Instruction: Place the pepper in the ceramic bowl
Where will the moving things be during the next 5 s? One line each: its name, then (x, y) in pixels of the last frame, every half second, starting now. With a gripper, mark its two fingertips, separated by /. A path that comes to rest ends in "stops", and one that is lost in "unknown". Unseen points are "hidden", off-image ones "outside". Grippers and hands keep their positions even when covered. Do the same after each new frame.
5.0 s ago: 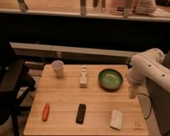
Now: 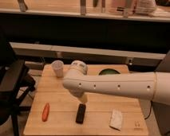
robot's right gripper: (85, 102)/(70, 88) (79, 104)/(64, 91) (74, 107)/(58, 96) (69, 111)/(52, 101) (64, 113)/(46, 106) (62, 116)/(44, 110) (62, 118)/(43, 113) (58, 118)/(46, 115) (54, 118)/(48, 117) (53, 116)/(52, 115) (56, 116)/(50, 115)

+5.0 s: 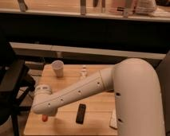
robot's right gripper: (56, 116)/(50, 115) (56, 116)/(50, 115) (55, 116)/(51, 115) (56, 115)/(52, 115) (58, 114)/(55, 114) (59, 112)/(58, 112) (62, 111)/(60, 111) (64, 110)/(60, 110) (64, 111)/(56, 111) stops

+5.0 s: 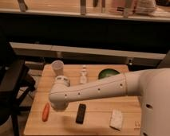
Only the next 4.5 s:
robot's right gripper: (63, 111)/(57, 111) (64, 111)/(56, 112) (64, 111)/(57, 111) (61, 111)/(58, 112) (63, 111)/(60, 111) (60, 111)/(58, 111) (62, 110)/(59, 110) (60, 110)/(59, 111) (61, 106)/(49, 109) (61, 100)/(41, 107)

